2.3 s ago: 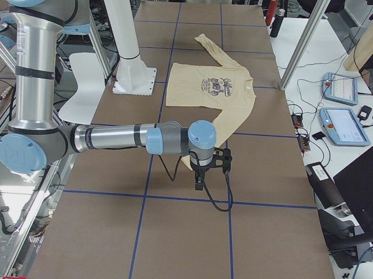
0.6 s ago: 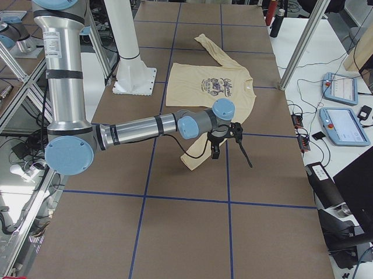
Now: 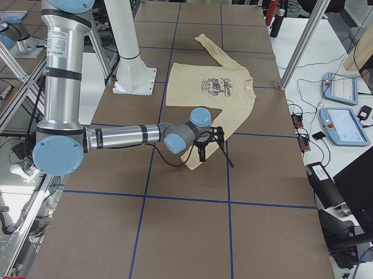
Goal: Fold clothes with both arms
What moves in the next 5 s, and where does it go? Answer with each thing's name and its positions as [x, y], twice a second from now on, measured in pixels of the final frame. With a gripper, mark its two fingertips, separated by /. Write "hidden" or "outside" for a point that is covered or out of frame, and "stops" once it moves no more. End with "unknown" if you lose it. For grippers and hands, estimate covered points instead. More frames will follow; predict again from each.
robot's right gripper: [201, 144]/[202, 159] [196, 149]/[198, 163] [192, 156]/[195, 170] [192, 158]/[194, 171] [191, 161]/[193, 170] [191, 163]/[192, 171] [192, 163]/[193, 165] [196, 151]/[196, 151] [213, 121]/[213, 121] [234, 86]/[234, 86] [242, 56]/[242, 56]

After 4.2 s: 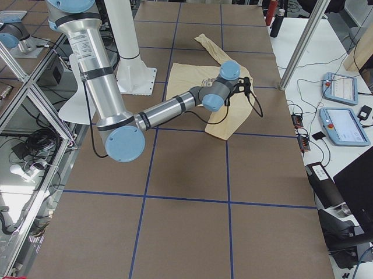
robot's left gripper: outside outside outside outside outside outside outside [220, 2]/[221, 6] [212, 20]/[213, 23] [203, 30]/[204, 34] [200, 33]/[201, 37]
robot's right gripper: [225, 101]/[225, 101] [238, 73]/[238, 73] [243, 46]/[243, 46] [238, 49]/[238, 49] [234, 55]/[234, 55] [235, 53]/[235, 56] [235, 49]/[236, 60] [233, 58]/[232, 69] [225, 74]/[225, 84] [222, 85]/[223, 97] [222, 85]/[223, 97]

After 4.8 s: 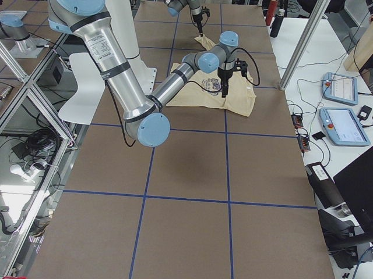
robot's left gripper: [201, 32]/[202, 37] [200, 33]/[201, 38] [200, 34]/[201, 38] [201, 37]/[201, 37] [201, 36]/[201, 36] [206, 32]/[206, 32] [217, 29]/[217, 29] [219, 35]/[219, 35] [218, 50]/[218, 50] [222, 58]/[223, 58] [222, 70]/[222, 70]
robot's right gripper: [222, 85]/[223, 97] [222, 84]/[223, 96] [222, 84]/[223, 96] [222, 84]/[223, 96] [220, 88]/[221, 100] [215, 100]/[216, 112] [211, 111]/[213, 124] stops

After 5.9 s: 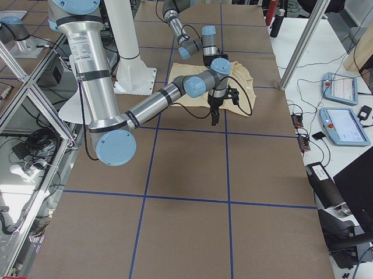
robot's left gripper: [212, 88]/[213, 88] [212, 82]/[215, 82] [205, 66]/[209, 67] [200, 51]/[202, 52] [198, 46]/[200, 47] stops
robot's right gripper: [212, 112]/[213, 125] [212, 109]/[214, 122] [202, 99]/[203, 112] [183, 94]/[182, 105] [174, 97]/[173, 108] [172, 97]/[171, 107] [171, 99]/[170, 107] [169, 100]/[168, 108] [168, 101]/[167, 108] [167, 103]/[167, 104] [168, 100]/[168, 100]

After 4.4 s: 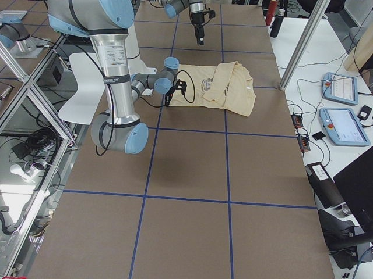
robot's left gripper: [199, 45]/[202, 46] [199, 45]/[202, 46] [195, 47]/[198, 49] [181, 56]/[183, 61] [175, 59]/[177, 65] [175, 60]/[177, 67] [175, 61]/[177, 66] [175, 62]/[176, 66] [173, 63]/[175, 67] [174, 65]/[174, 65] [174, 61]/[174, 61]
robot's right gripper: [167, 103]/[167, 105] [168, 101]/[168, 101] [170, 96]/[170, 97] [172, 95]/[172, 95] [174, 94]/[174, 94] stops

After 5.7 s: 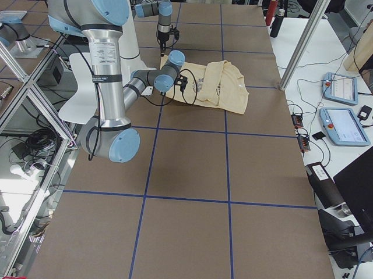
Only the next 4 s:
yellow long-sleeved shirt: [206, 84] [205, 85] [204, 85] [209, 85] [215, 85] stops
robot's left gripper: [163, 57]/[163, 57] [155, 53]/[155, 53] [170, 48]/[170, 49] [197, 44]/[197, 44] [218, 47]/[218, 47] [227, 55]/[227, 56] [228, 61]/[228, 61] stops
robot's right gripper: [163, 94]/[163, 94] [154, 96]/[154, 96] [175, 92]/[175, 92] [207, 88]/[207, 88] [226, 90]/[226, 90] [232, 97]/[232, 97] [231, 100]/[231, 100] stops

